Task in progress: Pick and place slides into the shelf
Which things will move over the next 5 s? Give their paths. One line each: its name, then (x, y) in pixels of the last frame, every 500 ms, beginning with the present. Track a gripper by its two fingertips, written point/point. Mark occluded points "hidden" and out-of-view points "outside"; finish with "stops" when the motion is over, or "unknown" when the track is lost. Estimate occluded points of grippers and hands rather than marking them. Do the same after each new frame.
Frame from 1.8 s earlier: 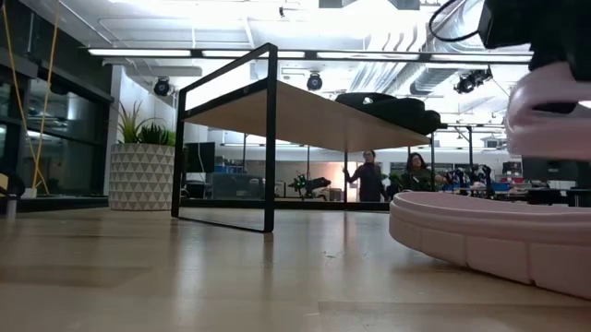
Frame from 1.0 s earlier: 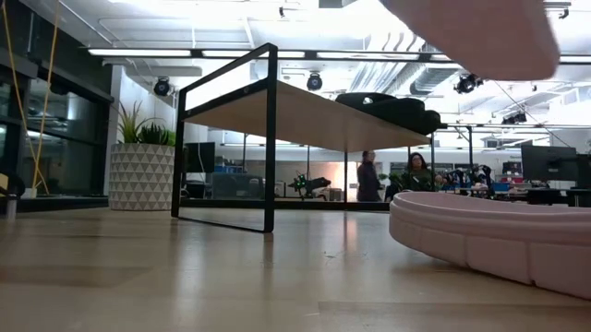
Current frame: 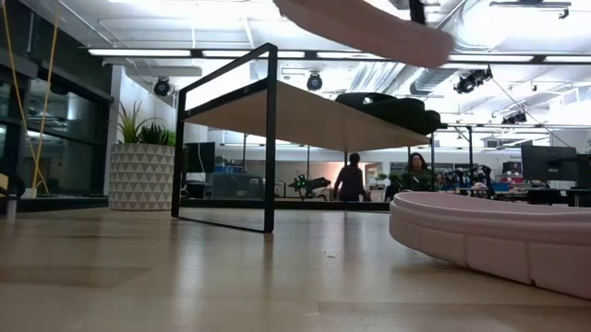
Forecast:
pink slide sandal: (362, 17) (318, 28) (290, 39) (284, 50) (286, 61) (287, 69) (283, 70) (277, 68) (271, 68) (272, 75) (270, 79)
robot's right gripper: outside outside (266, 7)/(266, 7) (264, 29)/(264, 29) (269, 44)/(269, 44) (268, 51)/(268, 51) (262, 48)/(262, 49) (258, 43)/(260, 53) (247, 42)/(250, 53) (243, 48)/(246, 59) (264, 47)/(269, 57)

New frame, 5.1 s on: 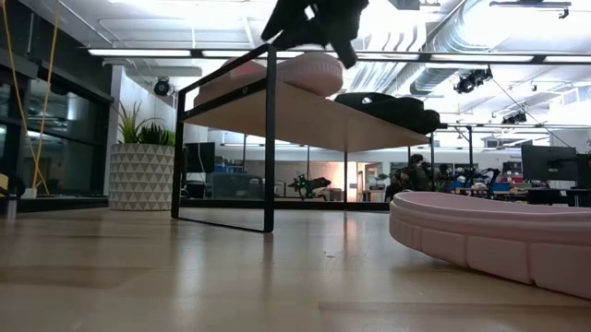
pink slide sandal: (269, 79) (269, 79) (269, 79) (269, 79) (266, 77) (264, 76) (264, 76) (264, 76) (264, 76) (257, 76) (255, 76)
robot's right gripper: (265, 39)/(270, 49) (293, 11)/(302, 25) (358, 52)/(368, 61) (354, 81)/(355, 81) (330, 79)/(330, 79) (325, 77)/(325, 77) (322, 75)/(322, 75) (308, 84)/(308, 84) (293, 82)/(293, 82) (274, 84)/(274, 84) (275, 87)/(275, 87)

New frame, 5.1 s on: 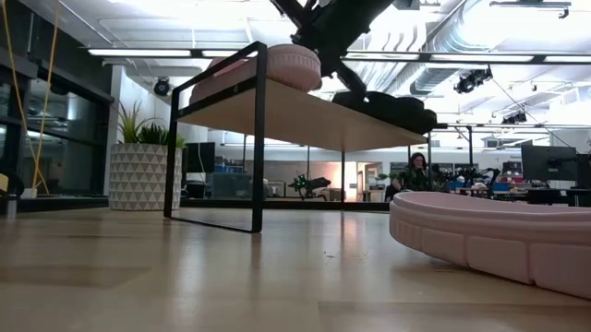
pink slide sandal: (255, 76) (255, 76) (255, 76) (259, 76) (267, 77) stops
robot's right gripper: (280, 90)/(280, 90) (309, 76)/(309, 76) (351, 92)/(351, 92) (369, 99)/(369, 99) (348, 81)/(348, 81) outside outside outside outside outside outside

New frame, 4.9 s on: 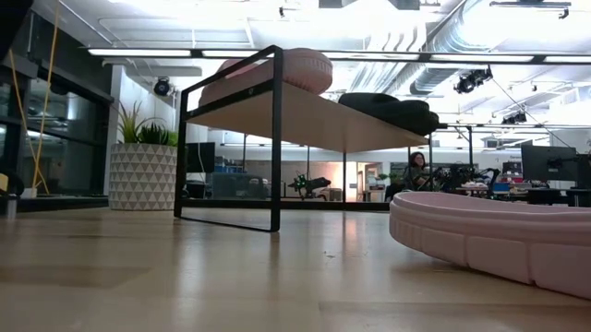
pink slide sandal: (513, 240) (513, 240) (513, 240) (513, 240) (513, 240) (513, 240) (513, 240) (513, 240) (520, 231) (539, 210) (547, 124)

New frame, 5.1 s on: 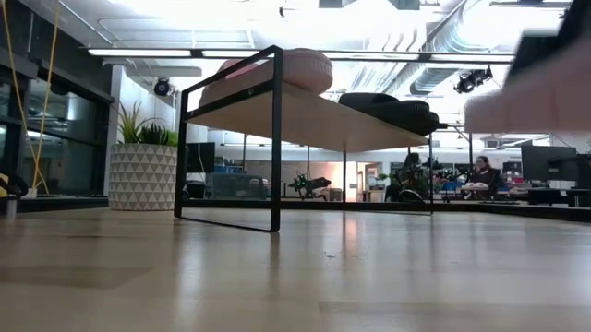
pink slide sandal: (547, 98) hidden hidden (338, 9) (332, 38) (327, 67) (330, 77) (326, 85) (323, 87) (319, 91) (319, 91)
robot's right gripper: outside outside outside outside (302, 38)/(302, 38) (307, 49)/(307, 49) (305, 62)/(305, 62) (301, 70)/(301, 70) (294, 74)/(294, 74) (285, 69)/(290, 77) (284, 68)/(291, 79)

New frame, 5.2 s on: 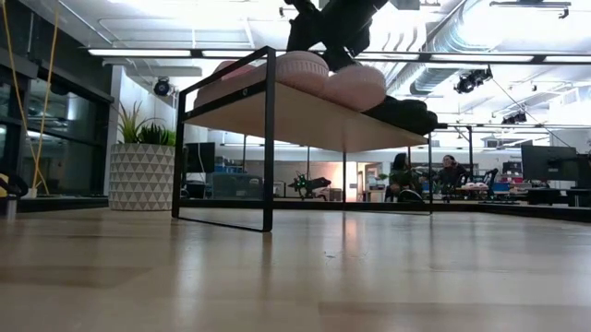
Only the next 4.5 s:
robot's right gripper: (285, 73)/(292, 83) (298, 66)/(306, 77) outside/(328, 12) (371, 36)/(371, 37) (394, 48)/(394, 48) (389, 69)/(389, 69) (370, 88)/(370, 88) (369, 87)/(369, 87) (378, 78)/(378, 78) outside

